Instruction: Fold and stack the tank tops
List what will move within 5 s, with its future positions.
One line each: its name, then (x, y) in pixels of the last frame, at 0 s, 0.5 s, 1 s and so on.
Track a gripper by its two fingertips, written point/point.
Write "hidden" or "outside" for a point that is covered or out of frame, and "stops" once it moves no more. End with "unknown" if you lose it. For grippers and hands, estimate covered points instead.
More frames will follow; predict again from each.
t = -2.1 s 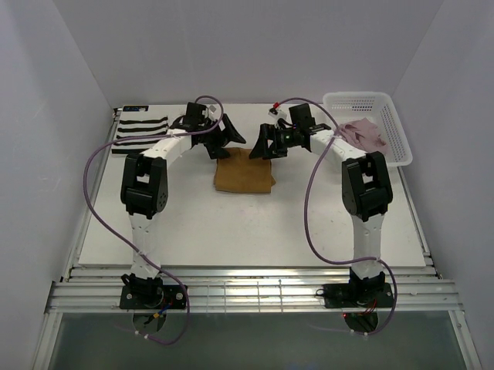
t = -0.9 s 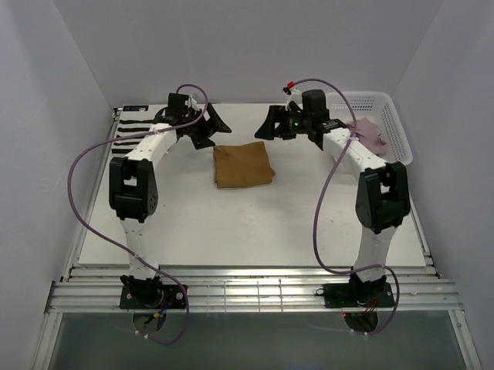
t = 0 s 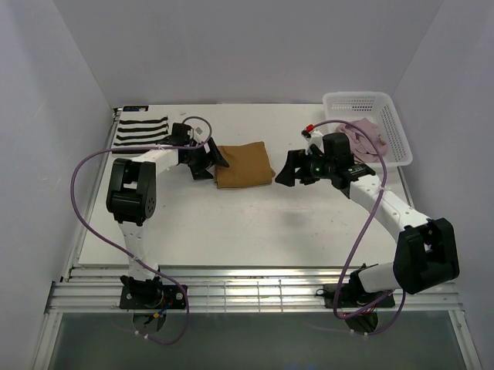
brown tank top: (243, 165) (245, 165) (245, 165) (223, 158) (191, 147) (182, 137) (173, 124) (163, 114) (152, 123) (146, 133) (144, 134)
robot's left gripper: (214, 177)/(229, 166) (223, 178)/(231, 173) (228, 174)/(228, 174) (203, 160)/(203, 160) (176, 142)/(176, 142) (167, 129)/(167, 129) (159, 115)/(159, 115) (145, 104)/(145, 104) (133, 121)/(133, 121) (131, 133)/(131, 133) (103, 130)/(126, 127)
robot's right gripper: (276, 179)/(293, 175) (277, 179)/(294, 175) (278, 178)/(295, 175) (281, 178)/(299, 174) (283, 178)/(303, 174) (284, 179)/(303, 175) (283, 179)/(303, 175) (283, 180)/(303, 176) (283, 182)/(302, 178) stops

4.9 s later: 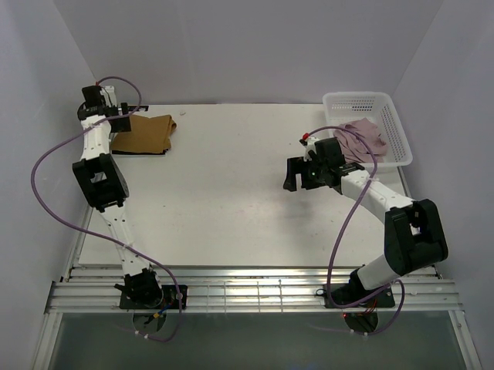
pink tank top: (361, 140) (361, 140) (360, 142) (359, 134) (312, 127) (243, 169) (231, 196) (232, 195) stops
robot's left gripper: (105, 131)/(128, 129) (114, 114)/(135, 104) (162, 170)/(179, 158) (158, 173)/(175, 159) (156, 183)/(174, 167) (152, 201)/(171, 185) (170, 224)/(187, 207) (182, 216)/(193, 203) (191, 201)/(191, 201) (188, 201)/(188, 201) (186, 199)/(186, 199)
robot's right gripper: (284, 186)/(304, 183) (294, 160)/(316, 159) (348, 123)/(370, 129) (356, 140)/(356, 140) (306, 86)/(307, 85) (295, 165)/(318, 162) (287, 199)/(308, 196) (273, 207)/(293, 202) (242, 161)/(258, 149) (239, 170)/(253, 159) (246, 168)/(249, 165)

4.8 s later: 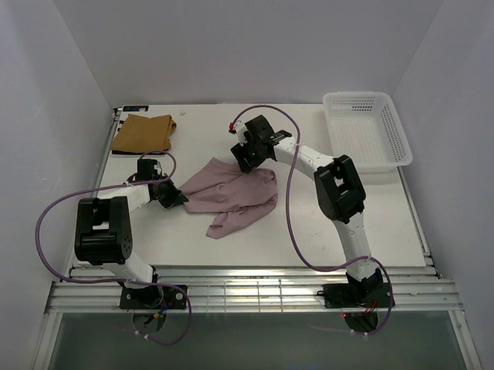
pink tank top: (232, 195) (238, 188) (244, 181) (244, 188) (239, 204) (238, 203) (238, 203) (239, 206) (243, 212) (247, 218) (249, 220)
robot's left gripper: (186, 200)/(186, 200) (184, 193)/(184, 193) (164, 130)/(164, 130) (163, 134)/(163, 134) (171, 164)/(186, 151) (158, 167)/(176, 151) (173, 184)/(190, 169) (203, 171)/(219, 159) (203, 228)/(220, 213) (185, 189)/(204, 173) (169, 190)/(188, 178)
robot's right gripper: (242, 170)/(252, 161) (248, 163)/(248, 163) (266, 120)/(266, 120) (297, 132)/(297, 131) (260, 146)/(273, 138) (253, 204)/(270, 191) (257, 246)/(275, 237) (266, 223)/(284, 219) (290, 200)/(309, 199) (295, 180)/(315, 177) (298, 183)/(319, 182)

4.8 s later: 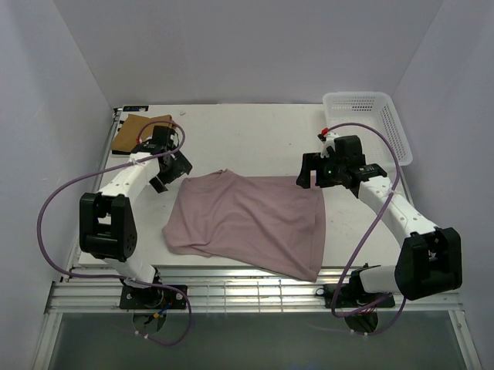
pink tank top: (249, 220) (249, 220) (249, 220) (249, 220) (249, 220) (249, 220) (249, 220) (249, 220) (249, 220) (249, 203) (249, 182)
robot's left gripper: (168, 189)/(187, 174) (172, 189)/(188, 180) (181, 186)/(181, 186) (181, 185)/(181, 185) (181, 185)/(181, 185) (180, 184)/(180, 184) (180, 184)/(180, 184) (180, 184)/(180, 184) (180, 184)/(180, 184) (178, 181)/(178, 181) (157, 148)/(157, 148)
robot's right gripper: (297, 181)/(318, 179) (299, 185)/(320, 184) (300, 188)/(321, 188) (300, 189)/(320, 191) (299, 186)/(319, 189) (300, 185)/(320, 187) (298, 185)/(319, 187) (296, 184)/(316, 186) (302, 185)/(310, 186) (309, 182)/(310, 182) (323, 146)/(323, 146)

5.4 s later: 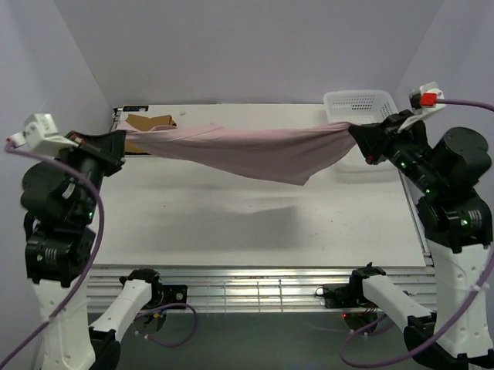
pink tank top: (249, 150) (247, 194) (248, 214) (250, 210) (253, 206) (252, 204) (250, 201) (249, 200) (248, 199) (247, 195) (247, 193)
robot's left gripper: (122, 129)/(122, 129) (89, 144)/(89, 144) (161, 183)/(180, 168) (164, 170)/(184, 155) (176, 220)/(196, 205) (174, 229)/(192, 212) (166, 226)/(185, 209) (174, 256)/(190, 236) (187, 243)/(187, 243) (181, 238)/(181, 238) (179, 230)/(179, 230)
robot's right gripper: (352, 125)/(352, 125) (375, 128)/(375, 128) (302, 139)/(306, 138) (289, 142)/(311, 137) (291, 209)/(311, 207) (289, 217)/(309, 216) (286, 197)/(306, 197) (318, 215)/(340, 220) (324, 230)/(325, 230) (328, 217)/(329, 218) (308, 181)/(322, 184)

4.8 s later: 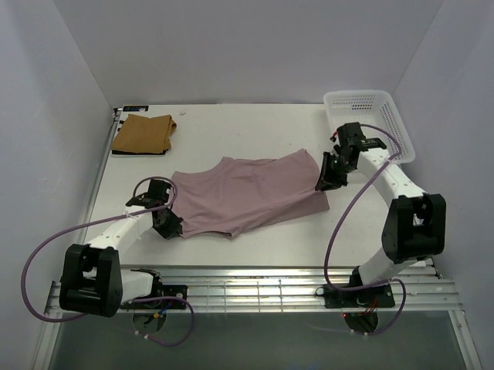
pink tank top: (247, 193) (247, 193) (247, 193) (247, 193) (247, 186) (245, 178) (239, 164) (248, 124) (247, 150) (248, 202) (248, 201)
robot's left gripper: (180, 233)/(180, 233) (179, 230)/(179, 230) (179, 230)/(179, 230) (179, 225)/(179, 225) (180, 223)/(180, 223) (162, 171)/(162, 171) (143, 137)/(143, 137) (147, 88)/(147, 88) (173, 200)/(176, 197) (168, 208)/(185, 192) (174, 211)/(189, 194)
robot's right gripper: (317, 189)/(319, 190) (312, 185)/(323, 186) (306, 189)/(317, 190) (305, 188)/(312, 189) (309, 188)/(310, 188) (337, 156)/(337, 156) (356, 131)/(356, 131) (333, 88)/(333, 88) (321, 194)/(323, 194) (310, 195)/(332, 196) (285, 193)/(306, 192)

